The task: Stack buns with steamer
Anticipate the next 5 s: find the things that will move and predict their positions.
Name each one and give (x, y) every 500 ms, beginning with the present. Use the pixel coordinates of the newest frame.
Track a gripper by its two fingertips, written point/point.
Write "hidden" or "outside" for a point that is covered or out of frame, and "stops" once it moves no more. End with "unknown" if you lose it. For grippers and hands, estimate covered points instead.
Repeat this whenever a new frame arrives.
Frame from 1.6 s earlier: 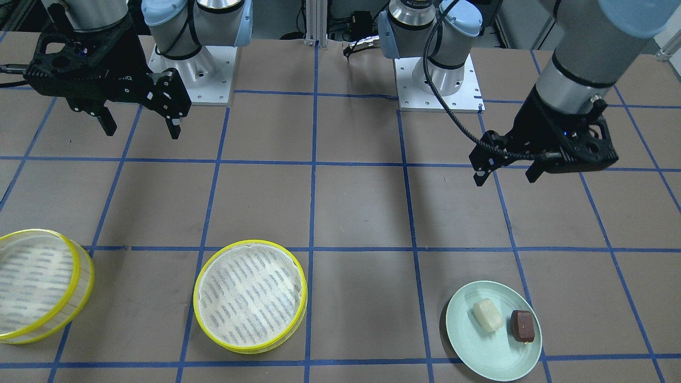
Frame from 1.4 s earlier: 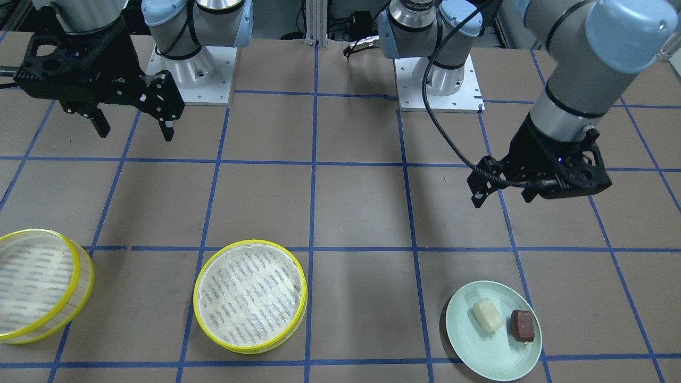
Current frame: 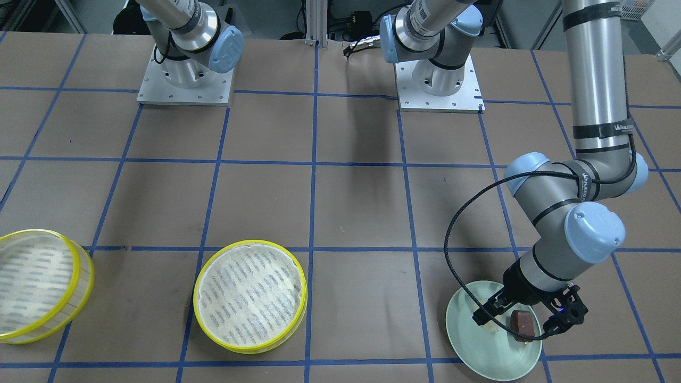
white bun: (487, 315) (487, 315) (432, 314) (369, 313) (326, 312) hidden hidden hidden (286, 285) hidden hidden
yellow-rimmed steamer tray: (35, 285) (35, 285) (35, 283) (36, 281) (36, 278) (35, 274) (41, 272) (51, 271) (61, 270) (94, 270) (150, 272)
robot's left gripper: (504, 300)/(478, 320) (491, 305)/(472, 320) (477, 321)/(472, 324) (381, 321)/(376, 323) (301, 296)/(297, 297) (282, 285)/(279, 285) (292, 281)/(264, 283) (296, 276)/(256, 280) (292, 275)/(250, 277) (329, 287)/(286, 286) (466, 307)/(423, 307)
robot's right gripper: outside outside outside outside outside outside outside outside (1, 271)/outside (13, 272)/(8, 272) (81, 277)/(77, 277)

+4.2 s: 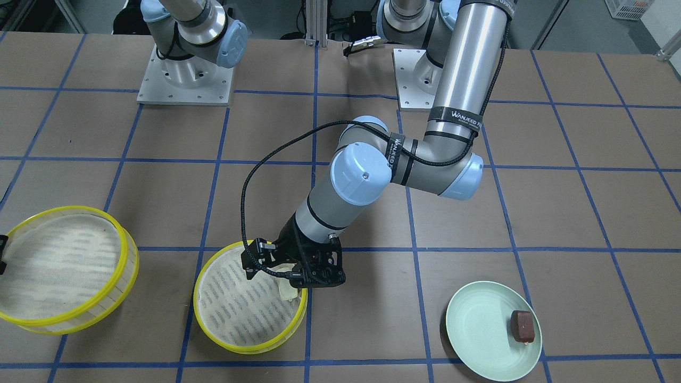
brown bun: (522, 326) (522, 326) (522, 326) (522, 326) (522, 326) (522, 326) (522, 326) (508, 324) (477, 320) (434, 312) (345, 289)
yellow-rimmed steamer tray: (66, 269) (121, 271) (177, 273) (232, 275) (241, 277) (244, 279) (245, 283) stops
robot's left gripper: (294, 276)/(251, 277) (399, 298)/(356, 299) (517, 312)/(472, 311) (559, 327)/(515, 327) (557, 335)/(514, 337) (537, 333)/(500, 337) (526, 335)/(507, 337) (520, 337)/(513, 339) (495, 337)/(489, 339) (442, 324)/(437, 327) (342, 304)/(337, 306)
robot's right gripper: (2, 271)/outside (41, 276)/(36, 276) (127, 276)/(122, 276) (182, 267)/(177, 267) (189, 264)/(185, 264) (194, 268)/(190, 268) (197, 274)/(193, 274) (195, 277)/(191, 277) (195, 278)/(190, 278) (200, 280)/(181, 278) (192, 252)/(143, 246)

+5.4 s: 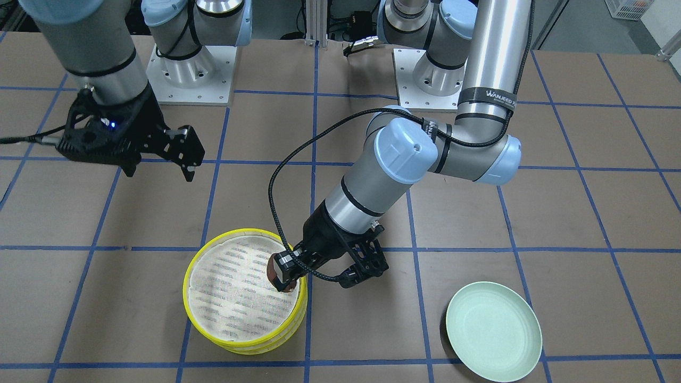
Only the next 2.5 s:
brown bun: (279, 272) (243, 270) (223, 267) (216, 265) stops
robot's left gripper: (285, 286)/(279, 288) (281, 273)/(251, 283) (284, 266)/(244, 274) (372, 272)/(328, 269) (493, 244)/(443, 242) (545, 191)/(495, 191)
robot's right gripper: (190, 180)/(137, 175) (194, 141)/(136, 138) (192, 136)/(134, 132) (191, 136)/(133, 132) (190, 136)/(133, 134) (186, 135)/(128, 134)

